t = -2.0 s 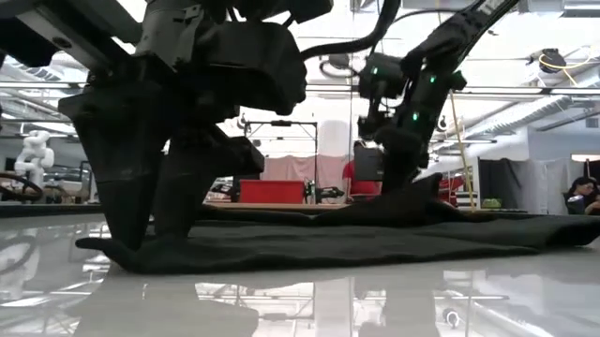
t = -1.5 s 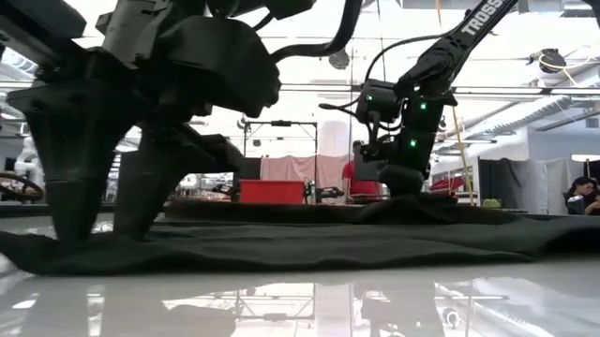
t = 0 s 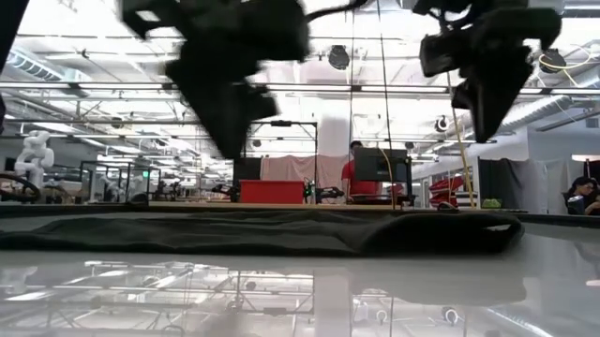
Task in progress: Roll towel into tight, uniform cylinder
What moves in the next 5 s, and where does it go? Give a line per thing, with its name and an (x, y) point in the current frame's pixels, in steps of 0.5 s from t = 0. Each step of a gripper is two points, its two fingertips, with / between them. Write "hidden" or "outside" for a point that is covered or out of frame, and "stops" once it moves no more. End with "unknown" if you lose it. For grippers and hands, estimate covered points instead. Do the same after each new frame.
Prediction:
dark green towel: (267, 233) (267, 233) (267, 233) (267, 233) (272, 227) (246, 220) (226, 215) (230, 217) (232, 220) (244, 227) (244, 227)
robot's left gripper: (248, 165)/(232, 156) (331, 215)/(327, 211) (334, 237)/(329, 236) (330, 239)/(326, 237) (322, 240)/(317, 239) (254, 247)/(238, 246) (264, 186)/(257, 188) (229, 199)/(212, 195) (130, 208)/(99, 203) (111, 190)/(71, 181) (137, 202)/(74, 196)
robot's right gripper: (491, 135)/(485, 141) (572, 182)/(563, 183) (559, 238)/(555, 233) (473, 206)/(468, 211) (435, 166)/(431, 178) (425, 193)/(425, 193) (427, 151)/(425, 154) (428, 184)/(418, 186) (456, 234)/(451, 233) (457, 165)/(447, 167) (471, 102)/(434, 118)

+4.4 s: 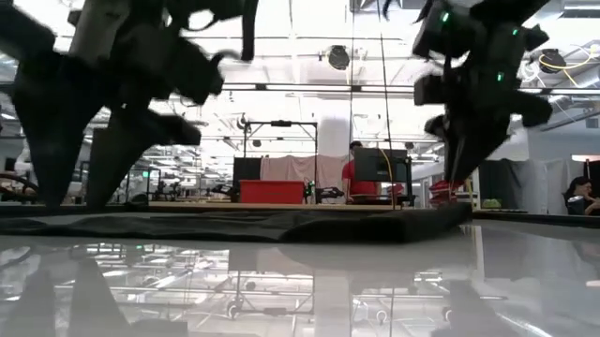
dark green towel: (244, 226) (244, 227) (246, 228) (258, 219) (287, 197) (320, 193) (347, 213) (342, 221) (346, 221) (359, 218) (371, 225)
robot's left gripper: (96, 209)/(57, 204) (138, 186)/(75, 171) (113, 245)/(56, 252) (84, 259)/(75, 260) (87, 201)/(84, 201) (125, 188)/(93, 186) (152, 192)/(128, 191) (162, 250)/(139, 257) (187, 248)/(172, 254) (213, 239)/(206, 245) (216, 236)/(209, 242)
robot's right gripper: (458, 181)/(451, 181) (471, 103)/(439, 118) (468, 145)/(419, 154) (443, 240)/(428, 237) (437, 107)/(436, 108) (455, 131)/(455, 132) (457, 144)/(446, 158) (422, 183)/(406, 198) (567, 92)/(520, 117) (467, 215)/(436, 215) (571, 238)/(537, 247)

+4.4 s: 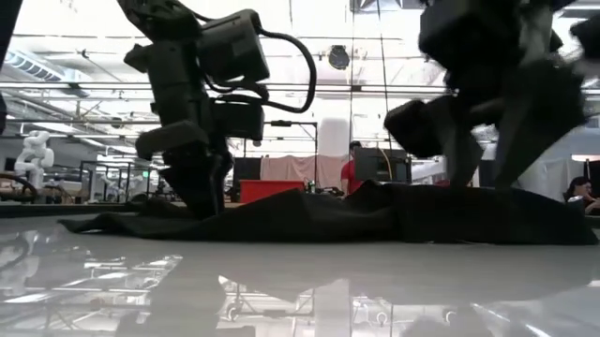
dark green towel: (356, 217) (369, 223) (381, 230) (394, 236) (394, 236) (352, 239) (342, 236) (331, 233) (323, 231) stops
robot's left gripper: (211, 240)/(202, 246) (215, 238)/(208, 243) (221, 230)/(216, 237) (237, 179)/(231, 184) (207, 198)/(191, 193) (167, 219)/(142, 229) (178, 172)/(163, 181) (187, 131)/(161, 120) (167, 143)/(93, 116) (145, 235)/(75, 244) (122, 246)/(92, 252)
robot's right gripper: (490, 181)/(453, 187) (512, 245)/(481, 249) outside (509, 142)/(494, 147) (540, 217)/(528, 218) (547, 202)/(534, 211) (526, 96)/(511, 111) outside/(589, 163) outside/(580, 172) (598, 187)/(579, 193) outside/(584, 198)

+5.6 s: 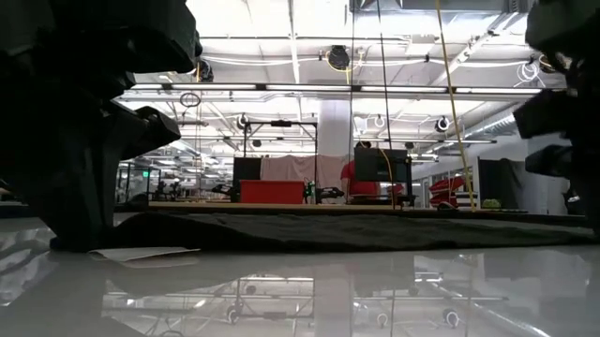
dark green towel: (323, 232) (323, 233) (323, 140) (333, 158) (346, 186) (352, 204) (352, 215) (352, 221) (352, 221) (348, 222) (345, 222)
robot's left gripper: (92, 254)/(89, 255) (69, 259)/(65, 260) (27, 66)/(22, 63) (153, 72)/(152, 72) (215, 104)/(215, 105) (221, 141)/(221, 141) (221, 163)/(220, 169) (239, 165)/(235, 163) (294, 154)/(292, 141) (288, 232)/(287, 227) (293, 240)/(291, 235)
robot's right gripper: outside outside outside (545, 75)/(545, 75) (476, 115)/(476, 115) (464, 150)/(464, 150) (471, 177)/(470, 175) (435, 133)/(430, 141) (405, 166)/(400, 175) (391, 211)/(388, 213) (391, 196)/(393, 196)

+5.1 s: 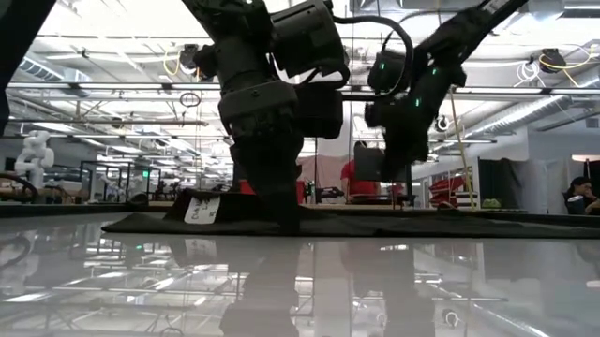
dark green towel: (345, 222) (345, 222) (346, 223) (347, 224) (352, 225) (360, 226) (370, 226) (380, 226) (378, 225) (362, 222) (358, 222)
robot's left gripper: (293, 240)/(291, 235) (282, 198)/(282, 191) (258, 202)/(255, 201) (218, 202)/(213, 205) (211, 174)/(211, 173) (279, 155)/(276, 142) (251, 218)/(244, 214) (243, 218)/(238, 222) (236, 214)/(234, 214) (283, 207)/(280, 197) (262, 209)/(264, 209)
robot's right gripper: (383, 179)/(385, 182) (409, 184)/(408, 188) (445, 233)/(444, 237) (452, 240)/(451, 243) (451, 231)/(450, 235) (453, 211)/(452, 213) (464, 214)/(463, 217) (481, 202)/(481, 211) (510, 217)/(507, 223) (471, 226)/(472, 227) (483, 223)/(483, 226)

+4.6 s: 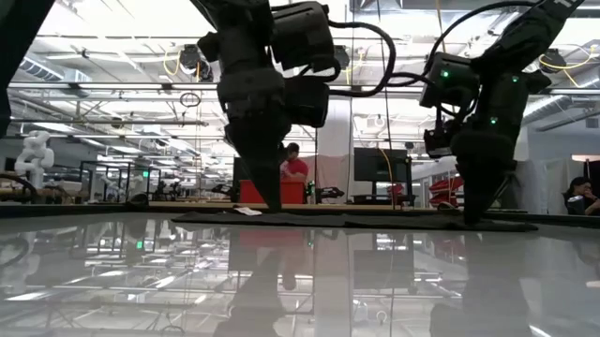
robot's left gripper: (278, 207)/(277, 199) (263, 209)/(266, 209) (263, 222)/(266, 223) (272, 191)/(276, 190) (323, 202)/(335, 200) (294, 218)/(303, 219) (292, 201)/(298, 202) (264, 230)/(268, 230) (288, 220)/(286, 225) (287, 180)/(292, 181) (305, 205)/(314, 206)
robot's right gripper: (471, 224)/(473, 225) (487, 223)/(487, 226) (470, 199)/(471, 208) (466, 151)/(465, 163) (455, 190)/(457, 190) (452, 194)/(455, 196) (437, 182)/(440, 187) (472, 227)/(474, 228) (446, 209)/(448, 221) (459, 169)/(460, 171) (449, 206)/(449, 205)

